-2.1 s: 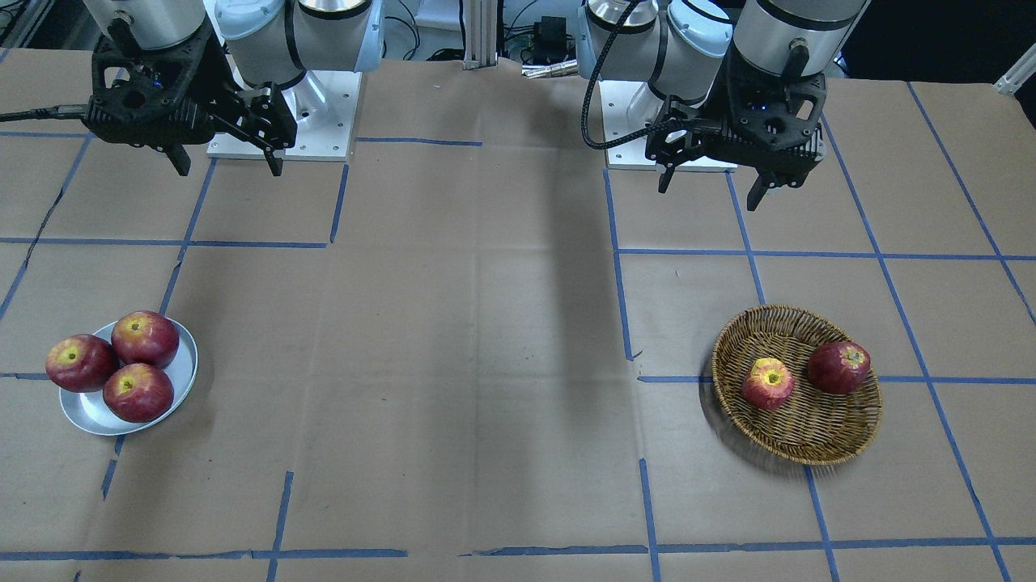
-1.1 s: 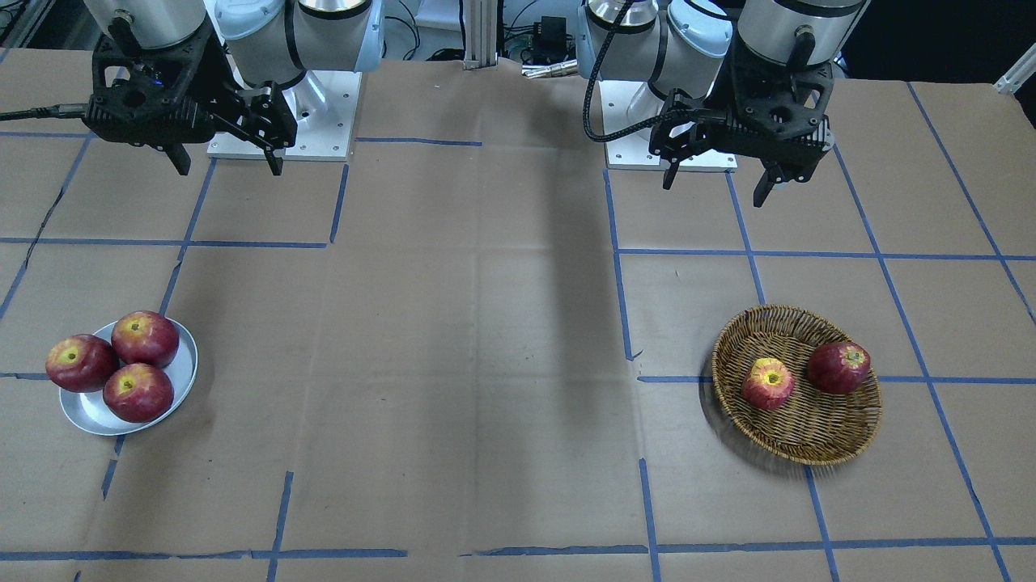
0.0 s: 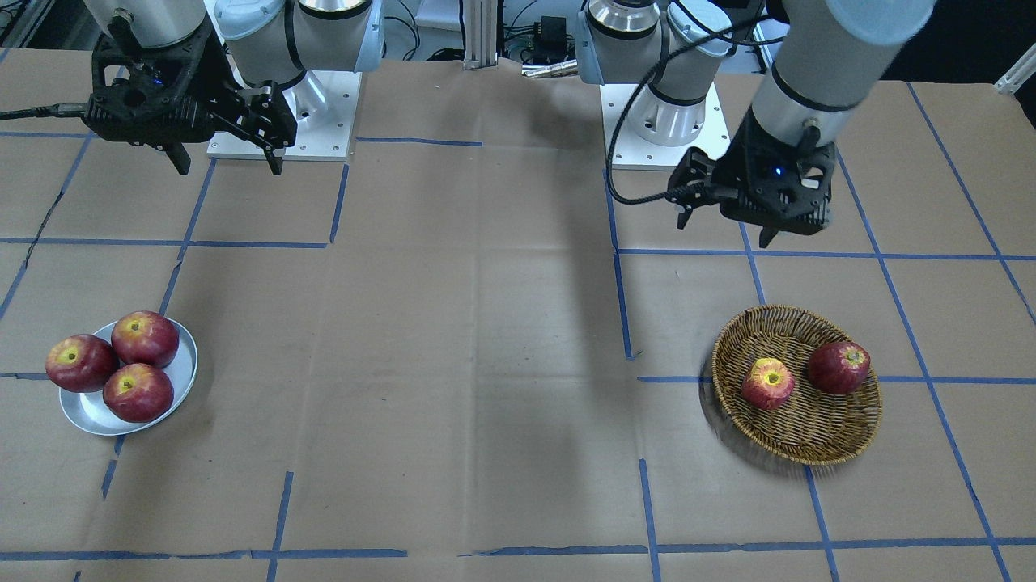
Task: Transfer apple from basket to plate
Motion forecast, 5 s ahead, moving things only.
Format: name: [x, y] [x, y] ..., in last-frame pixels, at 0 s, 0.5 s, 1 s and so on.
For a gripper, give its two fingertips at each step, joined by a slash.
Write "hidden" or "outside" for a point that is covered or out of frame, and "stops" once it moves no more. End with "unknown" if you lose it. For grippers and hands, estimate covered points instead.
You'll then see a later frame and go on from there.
red-yellow apple: [769, 383] [769, 383] [769, 383] [769, 383] [769, 383] [766, 383] [747, 383] [717, 383] [625, 379] [533, 375] [468, 372]
robot's left gripper: [757, 242]/[683, 225] [798, 320]/[732, 302] [801, 380]/[738, 361] [809, 387]/[749, 369] [796, 388]/[740, 372] [791, 393]/[740, 378] [778, 397]/[746, 389] [683, 373]/[647, 370] [541, 364]/[506, 366] [488, 377]/[455, 379] [487, 376]/[455, 377]

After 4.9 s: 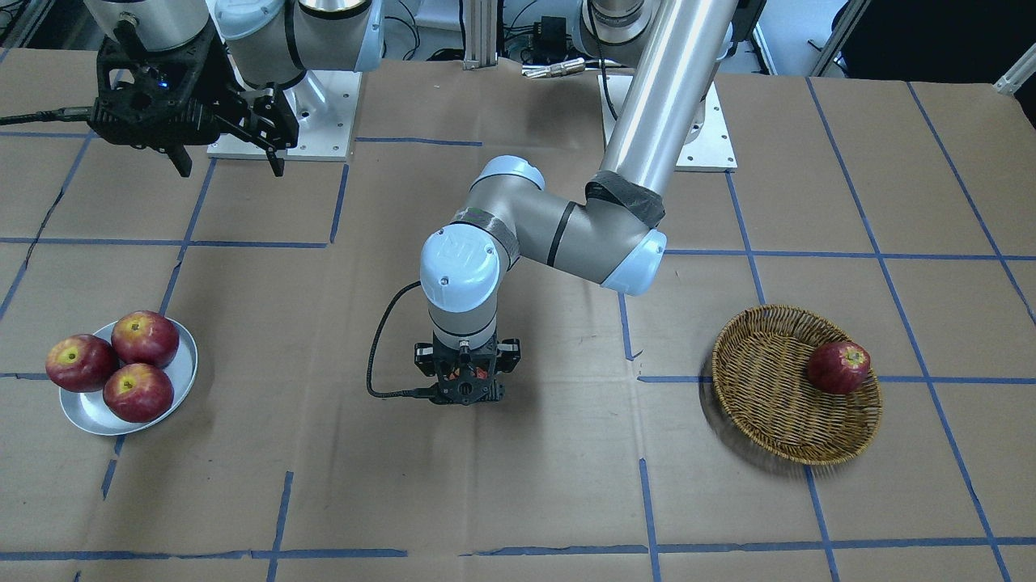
robot's left gripper: [487, 376]/[454, 378] [489, 375]/[453, 377] [500, 371]/[441, 373] [552, 336]/[484, 334] [672, 249]/[598, 241] [723, 213]/[647, 202] [733, 204]/[656, 190] stops
robot's right gripper: [277, 170]/[192, 171] [277, 169]/[192, 170] [277, 169]/[193, 170] [279, 170]/[195, 171] [286, 184]/[202, 184] [385, 253]/[305, 252] [487, 322]/[413, 318] [492, 354]/[427, 350] [493, 363]/[431, 359] [496, 373]/[436, 370] [483, 378]/[445, 376]

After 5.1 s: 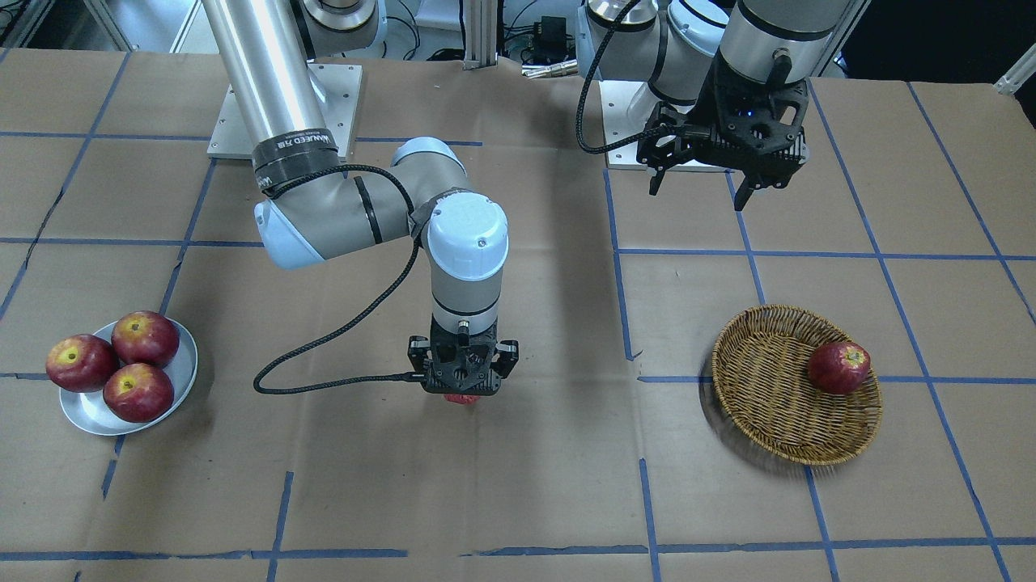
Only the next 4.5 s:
red-yellow apple: [463, 378] [314, 358] [166, 337] [81, 328] [80, 336] [83, 341] [89, 346] stops
robot's right gripper: [481, 380]/[445, 378] [413, 360]/[371, 359] [165, 329]/[116, 337] [93, 327]/[48, 337] [109, 332]/[66, 342] [112, 345]/[70, 355] [114, 343]/[56, 357] [97, 324]/[17, 341] [132, 276]/[50, 289] [233, 224]/[150, 225]

